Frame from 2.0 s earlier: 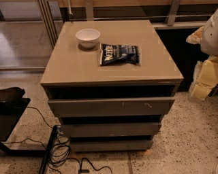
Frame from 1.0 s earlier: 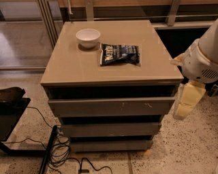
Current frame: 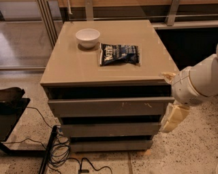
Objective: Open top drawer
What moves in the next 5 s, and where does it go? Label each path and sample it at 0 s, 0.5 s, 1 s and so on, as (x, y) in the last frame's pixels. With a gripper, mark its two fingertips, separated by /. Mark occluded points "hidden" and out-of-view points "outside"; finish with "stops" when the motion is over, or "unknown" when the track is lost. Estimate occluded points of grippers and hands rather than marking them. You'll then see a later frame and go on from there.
robot gripper with yellow fingers: (159, 75)/(164, 132) (159, 75)/(163, 131) (155, 75)/(161, 131) (146, 78)/(154, 130) (140, 82)/(150, 132) (138, 87)/(147, 135) (135, 88)/(142, 134) (136, 87)/(143, 130) (138, 89)/(142, 129) (138, 91)/(142, 130) (138, 93)/(140, 128)

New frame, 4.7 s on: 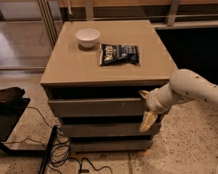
grey top drawer: (111, 101) (111, 102) (111, 102) (111, 102) (111, 105) (111, 105) (111, 106) (111, 107) (112, 108) stops
robot gripper with yellow fingers: (138, 92)/(142, 131) (137, 93)/(139, 127) (136, 95)/(136, 123) (135, 97)/(134, 116) (133, 101)/(134, 111) (133, 102)/(133, 112) (133, 103)/(134, 114) (134, 105)/(134, 116) (134, 108)/(135, 119) stops

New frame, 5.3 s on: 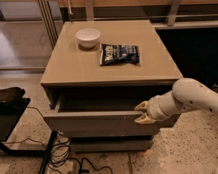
grey top drawer: (112, 109) (112, 112) (112, 114) (112, 115) (112, 117) (112, 117) (112, 117) (111, 121) stops
robot gripper with yellow fingers: (135, 109)/(135, 121) (135, 114)/(135, 126) (136, 117)/(136, 130) (137, 119)/(136, 133) (138, 122)/(137, 135) (139, 122)/(138, 136) (139, 122)/(139, 136) (140, 129)/(140, 144) (140, 130)/(140, 145) stops

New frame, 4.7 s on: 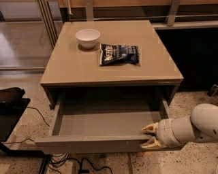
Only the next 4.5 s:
robot gripper with yellow fingers: (141, 131)/(140, 145) (141, 131)/(140, 145) (141, 132)/(141, 147) (142, 134)/(141, 148) (142, 135)/(142, 150) (142, 136)/(142, 151) (143, 137)/(142, 151) (144, 134)/(144, 154) (146, 127)/(147, 161) (148, 122)/(149, 166)

